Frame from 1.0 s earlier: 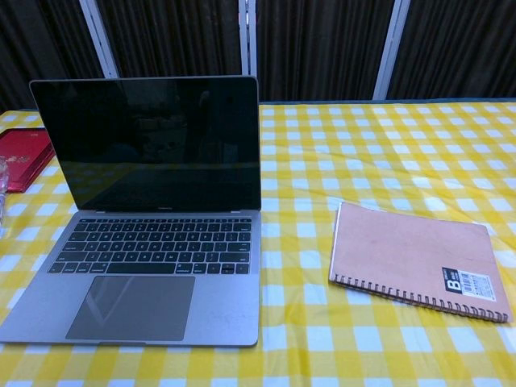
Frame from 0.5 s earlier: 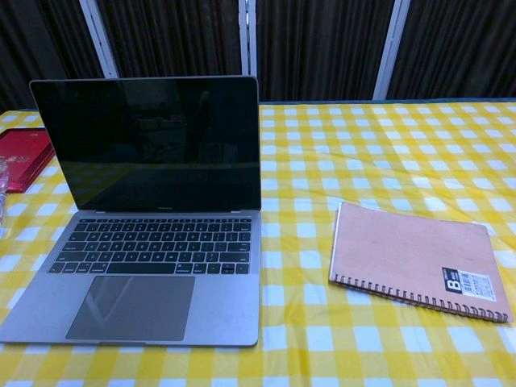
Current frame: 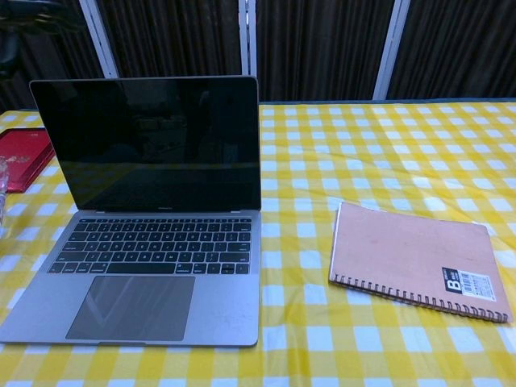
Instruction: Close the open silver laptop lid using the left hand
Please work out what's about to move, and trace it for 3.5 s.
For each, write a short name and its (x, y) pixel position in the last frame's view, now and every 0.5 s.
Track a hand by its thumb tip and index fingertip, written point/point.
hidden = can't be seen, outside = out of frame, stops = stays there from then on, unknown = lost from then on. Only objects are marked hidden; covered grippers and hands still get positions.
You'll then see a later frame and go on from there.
silver laptop: (145, 212) (145, 212) (143, 214) (140, 235) (142, 272) (142, 276) stops
five-fingered robot hand: (12, 42)/(81, 30) (97, 51)/(149, 58) (98, 54)/(143, 83) (86, 96)/(139, 129) (47, 173)/(106, 212) (53, 233)/(105, 269) (62, 253)/(113, 287) (47, 196)/(114, 221)

